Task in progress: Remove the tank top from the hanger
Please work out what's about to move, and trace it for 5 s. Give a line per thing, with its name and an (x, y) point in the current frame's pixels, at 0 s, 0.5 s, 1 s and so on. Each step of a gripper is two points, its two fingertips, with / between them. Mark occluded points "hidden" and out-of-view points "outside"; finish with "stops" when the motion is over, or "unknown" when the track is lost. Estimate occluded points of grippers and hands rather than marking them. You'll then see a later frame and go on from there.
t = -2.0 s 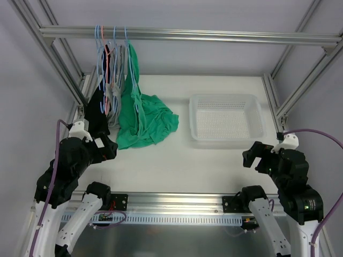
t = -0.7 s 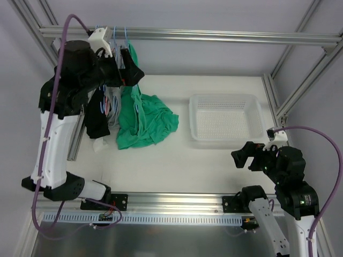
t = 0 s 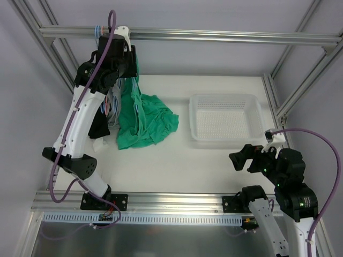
green tank top: (145, 115) (146, 115) (145, 114) (147, 116) (152, 137) (150, 142) (154, 141) (158, 147) (157, 154) (158, 160) (159, 163)
light blue wire hanger: (132, 72) (135, 71) (134, 66) (145, 100) (154, 145) (149, 154) (149, 155) (150, 152) (148, 99) (141, 63) (138, 100)
robot's left gripper: (130, 68)/(136, 68) (139, 69)/(139, 69) (138, 63)/(138, 63) (146, 97)/(146, 97) (152, 154)/(152, 154) (150, 161)/(150, 161) (147, 164)/(147, 164) (141, 167)/(141, 167) (125, 146)/(125, 146) (146, 80)/(146, 80) (129, 107)/(129, 107)
robot's right gripper: (230, 154)/(249, 153) (230, 154)/(248, 153) (230, 155)/(248, 153) (221, 154)/(235, 148) (194, 139)/(205, 131) (178, 139)/(188, 131) (192, 126)/(192, 126) (213, 117)/(213, 117) (200, 139)/(200, 139) (178, 159)/(178, 159) (167, 164)/(175, 161)

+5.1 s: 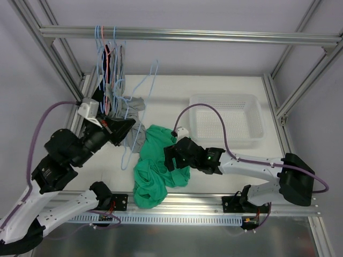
green tank top: (160, 164) (160, 164) (160, 164) (160, 164) (160, 164) (160, 164) (159, 164) (159, 167) (167, 154) (190, 125) (218, 107)
light blue wire hanger: (137, 110) (141, 109) (141, 68) stops
robot's left gripper: (135, 119)/(135, 119) (148, 105)/(148, 105) (145, 65)/(145, 65) (147, 69)/(147, 69) (128, 73)/(148, 70) (102, 131)/(119, 136) (110, 144)/(126, 147) (105, 145)/(122, 148) (99, 146)/(116, 148) stops
robot's right gripper: (165, 163)/(179, 157) (180, 160)/(195, 154) (185, 163)/(199, 158) (184, 164)/(199, 159) (174, 166)/(189, 157) (162, 166)/(172, 150) (156, 167)/(164, 151) (161, 173)/(161, 172) (169, 148)/(170, 148) (207, 87)/(208, 87) (221, 90)/(222, 89)

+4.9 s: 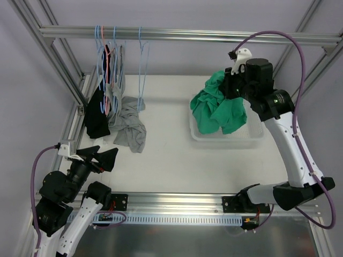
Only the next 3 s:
green tank top: (218, 105) (213, 116) (217, 120) stops
robot's left gripper: (99, 146)/(116, 148) (99, 146)/(116, 148) (99, 146)/(116, 148) (102, 145)/(119, 147) (106, 145)/(123, 147) (97, 133)/(115, 138) (91, 142)/(112, 139)
robot's right gripper: (221, 87)/(222, 86) (216, 101)/(216, 100) (218, 110)/(223, 110) (220, 101)/(240, 102) (216, 128)/(231, 126) (212, 155)/(223, 152) (241, 145)/(263, 146)

